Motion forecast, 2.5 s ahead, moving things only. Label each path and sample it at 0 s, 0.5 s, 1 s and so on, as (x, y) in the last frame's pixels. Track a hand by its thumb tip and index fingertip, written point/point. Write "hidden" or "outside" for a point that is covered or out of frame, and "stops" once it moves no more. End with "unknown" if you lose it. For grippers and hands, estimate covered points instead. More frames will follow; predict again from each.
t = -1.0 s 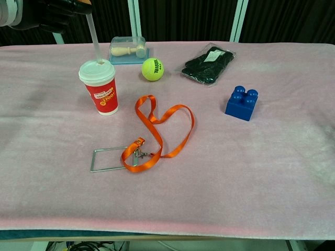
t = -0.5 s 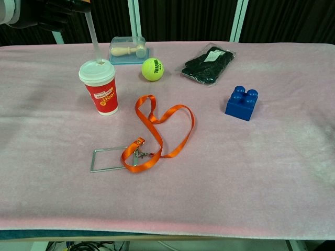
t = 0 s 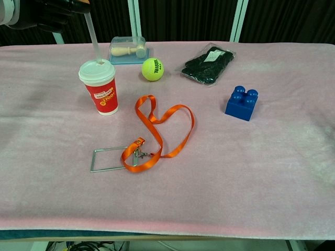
translucent plastic straw: (92, 31) (93, 33) (96, 43) (101, 64) (102, 68) (102, 68)
black robot hand: (88, 3)/(89, 9) (90, 5)/(90, 12) (91, 7)/(91, 14) (91, 6)/(91, 16) (31, 30)/(40, 44) outside

